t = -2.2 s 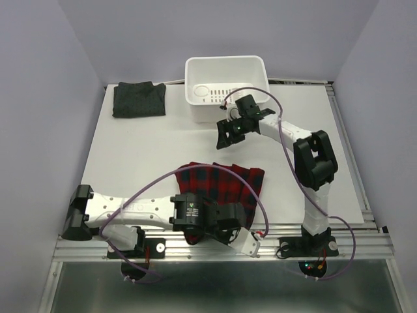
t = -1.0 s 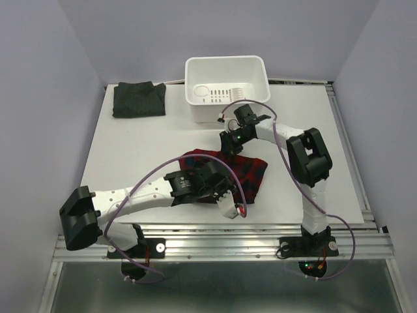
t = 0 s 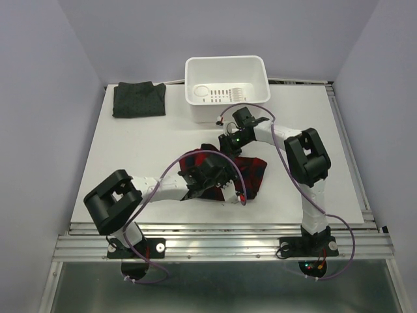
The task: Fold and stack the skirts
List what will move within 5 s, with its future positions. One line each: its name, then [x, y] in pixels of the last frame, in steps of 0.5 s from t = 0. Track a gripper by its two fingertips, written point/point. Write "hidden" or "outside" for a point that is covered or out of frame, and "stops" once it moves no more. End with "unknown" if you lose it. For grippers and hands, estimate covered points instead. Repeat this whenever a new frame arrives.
robot's left gripper: [233, 156]/[229, 160] [236, 146]/[226, 155] [223, 134]/[221, 153] [205, 127]/[215, 147] [208, 134]/[214, 149] [210, 140]/[215, 154] [211, 153]/[211, 153] [203, 150]/[203, 150] [207, 147]/[207, 147] [212, 142]/[212, 142] [205, 130]/[211, 140]
robot's right gripper: [218, 164]/[219, 164] [217, 162]/[219, 161] [219, 131]/[226, 129] [225, 137]/[230, 135] [225, 148]/[229, 148] [224, 144]/[227, 144] [225, 144]/[225, 144] [229, 143]/[229, 143] [232, 150]/[232, 150] [234, 143]/[243, 138] [226, 144]/[235, 139]

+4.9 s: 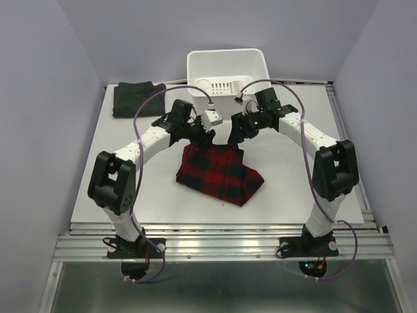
red plaid skirt: [218, 173] [217, 173] [217, 173] [217, 175] [218, 177] [220, 179] [221, 182] [222, 182] [222, 182] [222, 170] [229, 156]
robot's left gripper: [209, 138]/[213, 147] [188, 124]/[197, 130] [194, 138]/[194, 138] [197, 148]/[197, 148] [192, 149]/[193, 149] [189, 149]/[189, 149] [185, 148]/[185, 148] [180, 130]/[184, 130] [210, 163]/[211, 164] [210, 160]/[212, 160] [173, 134]/[184, 135]
robot's right gripper: [228, 142]/[236, 138] [223, 148]/[234, 140] [228, 149]/[228, 149] [228, 150]/[228, 150] [231, 152]/[231, 152] [235, 155]/[235, 155] [240, 163]/[240, 163] [232, 151]/[244, 144] [234, 160]/[240, 158] [234, 173]/[239, 172] [228, 150]/[238, 138]

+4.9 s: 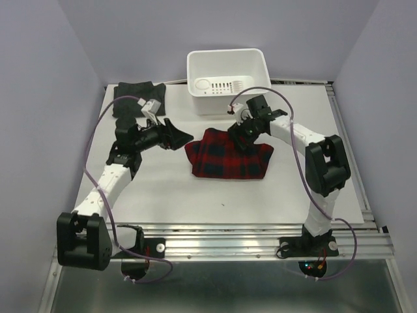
red plaid skirt: [229, 156] [228, 156] [227, 154] [225, 154] [222, 160] [225, 160] [224, 160] [223, 159] [224, 158] [223, 158] [219, 158]
robot's left gripper: [183, 134]/[193, 137] [157, 142]/[172, 139] [144, 146]/[158, 137] [160, 159]/[172, 151] [181, 167]/[191, 157] [189, 165]/[195, 155] [183, 158]/[189, 149] [160, 158]/[169, 148] [152, 161]/[162, 150] [179, 174]/[189, 166] [183, 168]/[194, 161]
robot's right gripper: [234, 149]/[243, 139] [196, 163]/[208, 152] [191, 152]/[204, 146] [197, 156]/[197, 156] [192, 160]/[193, 160] [193, 162]/[205, 157] [195, 151]/[204, 147] [185, 150]/[200, 141] [185, 157]/[197, 151] [190, 155]/[190, 155] [186, 151]/[186, 151]

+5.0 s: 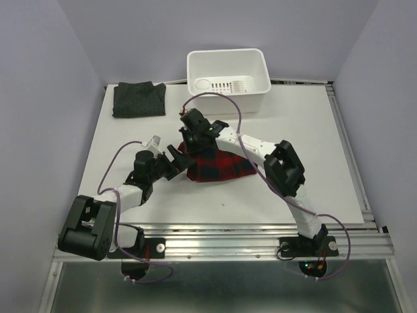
red plaid skirt: [219, 158] [218, 155] [217, 151] [217, 149] [204, 147] [191, 144] [173, 120] [162, 94] [153, 85] [145, 92] [143, 94]
robot's left gripper: [184, 167]/[195, 160] [188, 160]/[197, 152] [189, 157]/[199, 149] [189, 154]/[199, 147] [192, 150]/[198, 147] [170, 145]/[171, 144] [151, 107]/[153, 107] [146, 81]/[148, 82] [131, 68]/[133, 68] [122, 88]/[124, 87] [112, 99]/[123, 95]
robot's right gripper: [185, 151]/[185, 151] [184, 141]/[184, 141] [184, 138]/[184, 138] [183, 137]/[183, 137] [182, 137]/[182, 137] [188, 117]/[206, 120] [212, 107]/[230, 109] [215, 109]/[234, 111] [214, 110]/[233, 112] [214, 112]/[233, 114] [215, 114]/[233, 116]

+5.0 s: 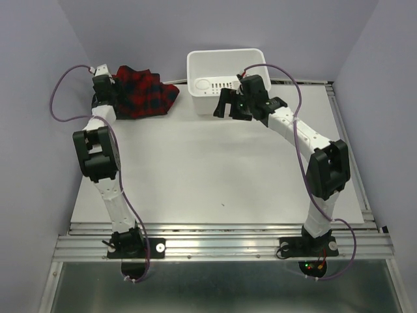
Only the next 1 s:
robot's left gripper: [112, 99]/[123, 95] [90, 83]/[111, 78] [143, 92]/[165, 102]
robot's right gripper: [215, 114]/[233, 116] [215, 115]/[233, 115] [246, 133]/[263, 131]

